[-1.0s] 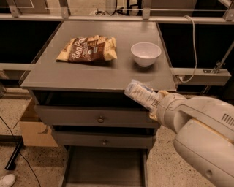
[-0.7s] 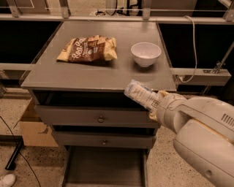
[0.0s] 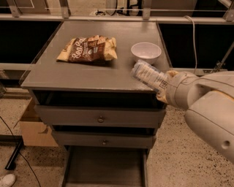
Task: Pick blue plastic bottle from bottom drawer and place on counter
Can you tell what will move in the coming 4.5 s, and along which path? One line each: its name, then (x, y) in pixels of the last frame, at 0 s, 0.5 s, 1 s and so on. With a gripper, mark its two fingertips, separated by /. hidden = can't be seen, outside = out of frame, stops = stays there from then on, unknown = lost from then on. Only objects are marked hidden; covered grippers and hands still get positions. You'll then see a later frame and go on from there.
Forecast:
clear plastic bottle with blue and white label: (154, 79) (151, 76) (146, 71) (142, 66) (135, 61) (130, 60) (126, 63) (121, 66) stops
robot gripper: (167, 73)/(157, 96) (163, 69)/(153, 93) (157, 64)/(148, 87) (152, 58)/(143, 82) (145, 53)/(137, 76) (139, 51)/(132, 74) (135, 55)/(128, 77) (131, 59)/(124, 80) stops

